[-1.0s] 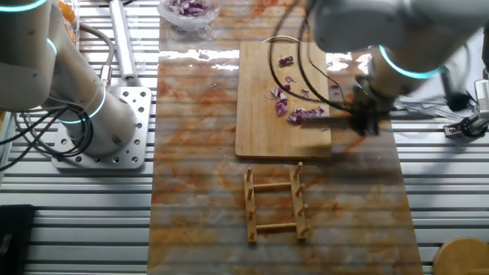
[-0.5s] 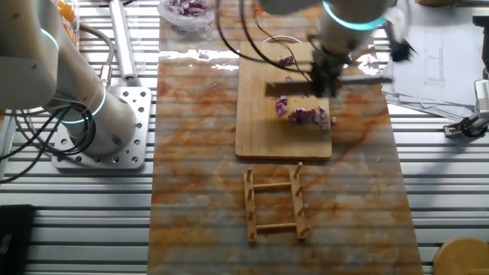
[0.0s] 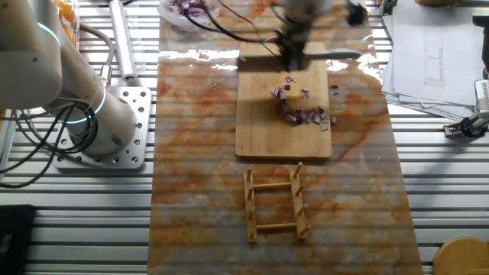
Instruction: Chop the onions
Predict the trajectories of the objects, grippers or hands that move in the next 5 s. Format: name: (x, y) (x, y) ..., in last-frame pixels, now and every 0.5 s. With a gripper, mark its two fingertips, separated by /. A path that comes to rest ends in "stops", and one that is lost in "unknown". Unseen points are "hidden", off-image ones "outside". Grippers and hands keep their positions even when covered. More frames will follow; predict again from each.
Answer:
steel cleaver knife: (295, 60) (274, 54) (272, 62) (269, 70) (268, 71) (269, 70) (265, 90) (263, 109) (263, 121) (263, 133) (268, 145)
gripper: (287, 70)/(287, 70) (267, 62)/(267, 62) (262, 76)/(262, 77) (261, 80)/(261, 80) (262, 78)/(262, 79) (262, 78)/(262, 78) (259, 98)/(259, 98) (254, 130)/(254, 130) (255, 136)/(255, 136) (256, 140)/(256, 140) (260, 146)/(260, 146)

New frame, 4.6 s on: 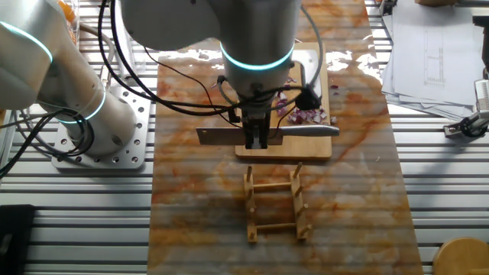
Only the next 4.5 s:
steel cleaver knife: (263, 135) (269, 148) (274, 158) (277, 165) (281, 171) (283, 177) stops
gripper: (257, 141)/(257, 141) (263, 159)/(263, 159) (271, 168)/(271, 169) (275, 175)/(275, 175) (277, 180)/(277, 180) (276, 183)/(276, 183) (275, 184)/(275, 185) (277, 186)/(277, 187) (282, 172)/(286, 188) (277, 144)/(281, 161)

